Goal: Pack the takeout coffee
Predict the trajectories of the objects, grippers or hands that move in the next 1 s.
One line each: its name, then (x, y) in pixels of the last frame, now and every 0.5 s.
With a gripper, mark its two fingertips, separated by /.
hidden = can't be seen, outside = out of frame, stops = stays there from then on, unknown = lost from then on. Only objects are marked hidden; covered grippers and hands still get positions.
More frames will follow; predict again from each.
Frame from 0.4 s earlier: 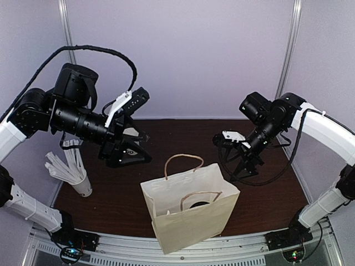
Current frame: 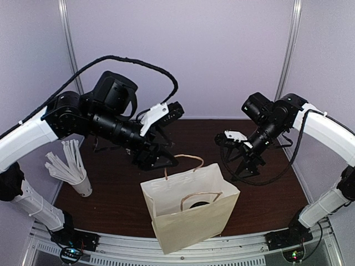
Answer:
cream paper bag with handles: (190, 206) (190, 205) (165, 186)
robot's left gripper: (172, 145)/(177, 163) (178, 152)/(178, 152) (161, 129)/(162, 129)

